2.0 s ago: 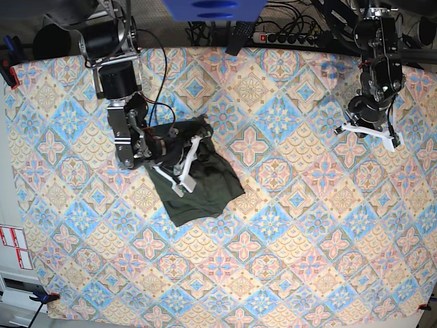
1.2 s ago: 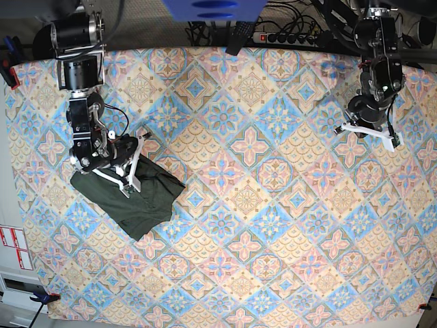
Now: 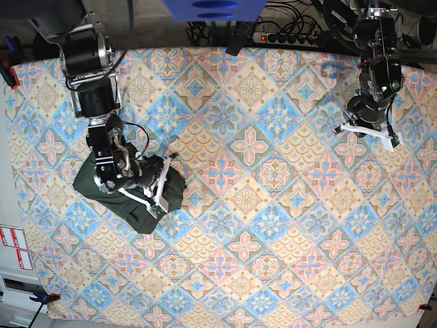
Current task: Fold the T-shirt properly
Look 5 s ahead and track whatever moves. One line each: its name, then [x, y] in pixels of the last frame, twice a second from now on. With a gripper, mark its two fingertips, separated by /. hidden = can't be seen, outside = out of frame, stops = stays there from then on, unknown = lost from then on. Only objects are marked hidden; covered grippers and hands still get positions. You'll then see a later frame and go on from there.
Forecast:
dark green T-shirt: [127, 189] [127, 189] [127, 189] [127, 189] [124, 190] [112, 191] [100, 187] [93, 184] stops
robot's left gripper: [352, 131]/[352, 132] [353, 130]/[352, 130] [353, 131]/[352, 131] [352, 131]/[352, 132] [350, 129]/[349, 130] [348, 127]/[347, 127] stops
robot's right gripper: [165, 170]/[165, 170] [183, 187]/[182, 188] [187, 161]/[187, 161] [187, 171]/[186, 172] [176, 186]/[176, 186] [156, 190]/[156, 190] [127, 190]/[126, 190] [128, 187]/[128, 188] [71, 166]/[70, 166] [69, 140]/[68, 140] [90, 132]/[89, 133]

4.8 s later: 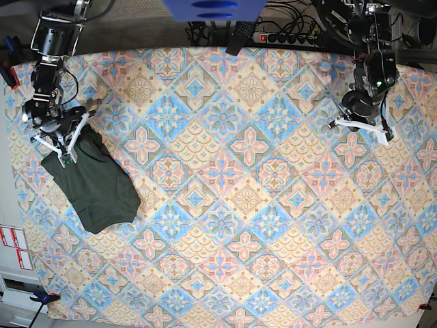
dark green T-shirt: [93, 184] [96, 185] [102, 188] [105, 190] stops
robot's left gripper: [346, 125]/[345, 125] [346, 125]/[346, 125] [346, 125]/[346, 125] [344, 124]/[343, 125] [344, 124]/[343, 124] [342, 108]/[342, 108] [340, 52]/[340, 52] [333, 15]/[332, 15] [318, 7]/[318, 7] [317, 4]/[316, 4] [309, 12]/[308, 12]
robot's right gripper: [77, 130]/[76, 130] [94, 133]/[93, 133] [100, 134]/[100, 135] [112, 143]/[111, 144] [106, 151]/[106, 151] [90, 118]/[90, 118] [92, 69]/[92, 69] [94, 28]/[93, 28] outside outside outside

